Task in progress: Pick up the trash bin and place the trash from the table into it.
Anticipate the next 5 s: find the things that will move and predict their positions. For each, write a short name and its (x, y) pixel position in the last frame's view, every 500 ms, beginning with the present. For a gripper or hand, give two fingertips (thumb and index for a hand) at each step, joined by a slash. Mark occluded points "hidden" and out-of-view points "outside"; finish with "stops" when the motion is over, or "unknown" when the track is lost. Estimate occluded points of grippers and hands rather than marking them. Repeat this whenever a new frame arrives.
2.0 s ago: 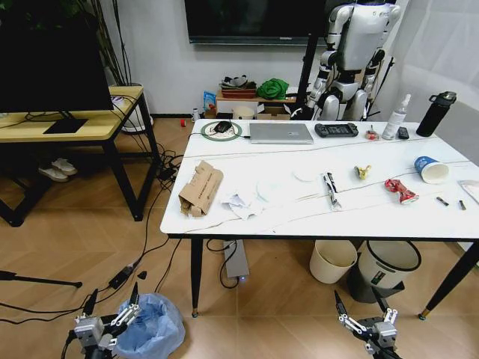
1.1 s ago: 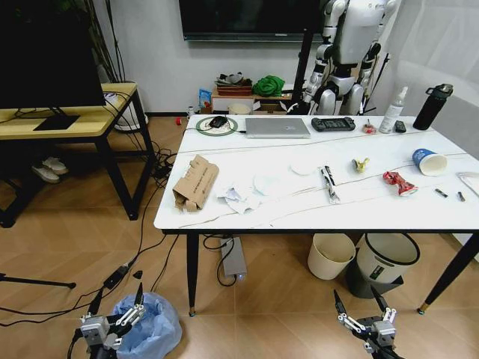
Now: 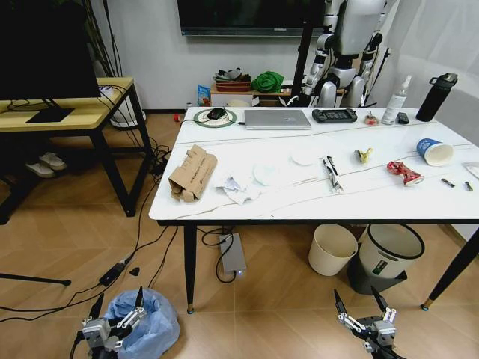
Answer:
trash bin with blue liner: (141, 325) (138, 324) (136, 323) (133, 321) (131, 320) (128, 318) (126, 315) (124, 314) (122, 312) (120, 310) (119, 308)
long black and white wrapper: (332, 175) (335, 170) (337, 165) (339, 158) (342, 153) (344, 147) (347, 140) (350, 134) (353, 127) (356, 120) (357, 116)
crushed brown cardboard box: (193, 174) (192, 168) (190, 163) (190, 156) (188, 151) (187, 144) (186, 137) (185, 130) (183, 123) (182, 116) (181, 111)
crumpled white paper: (238, 189) (238, 184) (239, 179) (239, 173) (239, 166) (239, 160) (239, 153) (240, 145) (240, 138) (240, 130) (240, 125)
robot's left gripper: (105, 296)/(139, 289) (107, 297)/(140, 290) (106, 300)/(140, 293) (108, 302)/(141, 296) (110, 300)/(143, 294) (102, 302)/(135, 295) (108, 304)/(141, 297) (108, 306)/(140, 299) (108, 307)/(140, 300) (108, 307)/(141, 300) (88, 310)/(122, 299)

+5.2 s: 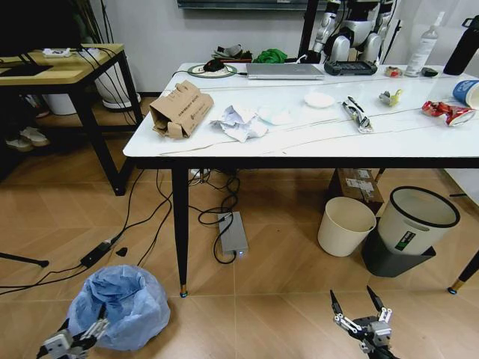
trash bin with blue liner: (119, 308) (119, 308) (119, 308) (119, 308) (120, 309) (133, 309) (168, 316) (191, 319) (196, 318) stops
long black and white wrapper: (358, 115) (358, 116) (358, 116) (358, 116) (358, 116) (358, 116) (356, 118) (354, 123) (351, 131) (348, 138) (345, 145)
crushed brown cardboard box: (181, 110) (181, 111) (181, 111) (181, 111) (181, 111) (181, 111) (182, 113) (183, 119) (184, 127) (186, 135) (187, 142)
crumpled white paper: (240, 124) (240, 125) (240, 125) (240, 125) (240, 125) (240, 125) (240, 127) (240, 134) (240, 142) (239, 150) (239, 158)
robot's left gripper: (70, 320)/(103, 305) (43, 318)/(75, 301) (62, 305)/(91, 293) (72, 307)/(96, 297) (79, 310)/(87, 307) (95, 304)/(96, 304) (132, 305)/(132, 305) (152, 305)/(152, 305) (157, 303)/(157, 303) stops

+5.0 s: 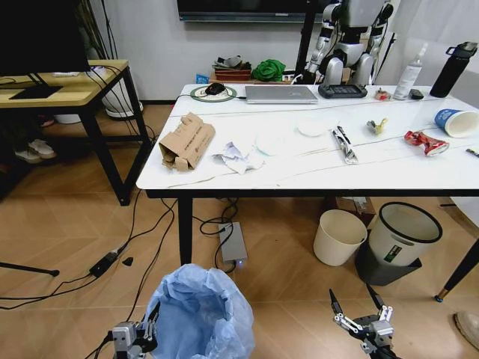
trash bin with blue liner: (199, 319) (200, 319) (200, 320) (201, 320) (201, 321) (202, 321) (203, 322) (205, 322) (211, 323) (217, 327) (218, 328)
long black and white wrapper: (345, 145) (343, 151) (340, 157) (338, 162) (335, 168) (333, 173) (331, 178) (329, 183) (327, 187) (325, 192) (323, 196)
crushed brown cardboard box: (187, 142) (188, 149) (189, 155) (190, 161) (191, 166) (192, 171) (194, 177) (194, 181) (195, 186) (196, 191) (197, 196)
crumpled white paper: (239, 158) (239, 165) (239, 171) (239, 176) (239, 182) (239, 187) (238, 192) (238, 197) (238, 202) (238, 207) (239, 211)
human hand: outside outside outside outside outside (454, 111)/(454, 116) (450, 107)/(447, 109) (441, 116)/(436, 115) (442, 119)/(436, 117) (436, 105)/(429, 102) (429, 101)/(420, 97)
robot's left gripper: (157, 305)/(157, 305) (158, 305)/(158, 305) (159, 304)/(159, 304) (160, 305)/(161, 305) (160, 305)/(160, 305) (160, 305)/(161, 305) (161, 306)/(161, 306) (163, 306)/(163, 306) (171, 305)/(171, 305) (179, 307)/(179, 307) (180, 308)/(181, 308)
robot's right gripper: (365, 287)/(334, 293) (365, 287)/(333, 293) (364, 287)/(332, 294) (364, 287)/(332, 293) (364, 286)/(332, 293) (364, 286)/(332, 292) (364, 286)/(332, 292) (367, 286)/(335, 293) (374, 289)/(341, 295) (380, 292)/(346, 299) (376, 292)/(342, 299)

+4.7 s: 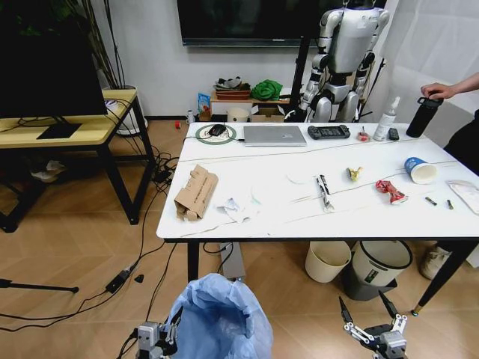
trash bin with blue liner: (219, 329) (218, 328) (210, 318) (208, 316) (205, 316) (203, 316) (200, 313) (199, 309) (203, 306) (209, 306) (205, 307)
long black and white wrapper: (324, 194) (323, 197) (322, 200) (321, 201) (321, 201) (321, 201) (321, 201) (321, 201) (315, 196) (253, 194) (181, 221)
human hand: (430, 98)/(423, 93) (429, 102)/(418, 99) (427, 106)/(417, 102) (426, 107)/(416, 103) (427, 106)/(418, 103) (432, 103)/(423, 99) outside outside outside outside outside
robot's left gripper: (180, 309)/(180, 309) (179, 308)/(179, 308) (167, 302)/(167, 302) (167, 299)/(167, 299) (164, 307)/(164, 307) (158, 305)/(158, 305) (156, 304)/(157, 304) (155, 298)/(155, 298) (157, 294)/(157, 294) (165, 294)/(165, 294) (157, 294)/(157, 294)
robot's right gripper: (378, 294)/(344, 301) (374, 290)/(341, 297) (369, 286)/(337, 293) (376, 280)/(343, 285) (378, 213)/(350, 216) (353, 198)/(329, 196) (337, 205)/(314, 205) (328, 205)/(317, 205) (331, 204)/(331, 204) (275, 201)/(275, 201) (192, 244)/(192, 244)

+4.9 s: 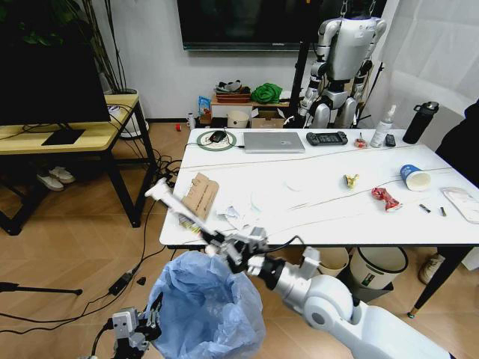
trash bin with blue liner: (206, 307) (200, 303) (193, 302) (186, 303) (173, 303) (161, 303) (162, 302) (162, 302) (165, 302) (169, 301) (170, 299)
long black and white wrapper: (183, 215) (173, 245) (168, 279) (166, 315) (156, 330) (145, 329) (145, 328) (146, 328) (149, 327) (153, 325) (154, 322)
crushed brown cardboard box: (198, 201) (198, 201) (198, 201) (198, 201) (198, 201) (198, 201) (203, 198) (207, 196) (184, 184) (159, 183) (153, 232)
robot's left gripper: (159, 295)/(160, 295) (152, 290)/(152, 290) (151, 286)/(151, 286) (147, 292)/(147, 292) (124, 294)/(125, 294) (111, 295)/(111, 295) (112, 293)/(113, 293) (113, 293)/(113, 293) (115, 294)/(115, 294) (120, 292)/(121, 292) (122, 287)/(122, 287)
robot's right gripper: (203, 234)/(203, 234) (188, 268)/(188, 268) (193, 265)/(188, 274) (215, 200)/(194, 211) (198, 182)/(169, 188) (194, 195)/(167, 205) (208, 199)/(184, 209) (208, 201)/(196, 206) (201, 203)/(201, 203) (170, 186)/(170, 186) (183, 249)/(182, 250)

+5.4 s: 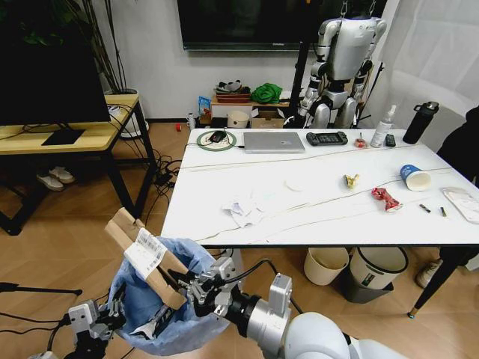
trash bin with blue liner: (171, 297) (173, 296) (181, 297) (183, 297) (182, 295) stops
long black and white wrapper: (156, 322) (159, 322) (164, 322) (165, 321) (164, 320) (164, 319) stops
crushed brown cardboard box: (147, 258) (139, 277) (169, 294) (170, 295) (170, 293) stops
crumpled white paper: (243, 213) (243, 213) (243, 213) (243, 213) (242, 213) (239, 212) (237, 212) (230, 216) stops
robot's left gripper: (123, 286)/(123, 286) (127, 286)/(127, 286) (132, 289)/(133, 289) (134, 288)/(134, 288) (134, 285)/(134, 285) stops
robot's right gripper: (174, 272)/(174, 272) (174, 267)/(163, 275) (227, 204)/(201, 214) (262, 196)/(237, 203) (242, 195)/(219, 204) (244, 209)/(228, 216) (239, 211)/(236, 213) (235, 196)/(235, 196) (239, 186)/(239, 186) (235, 191)/(227, 193) (237, 200)/(216, 208)

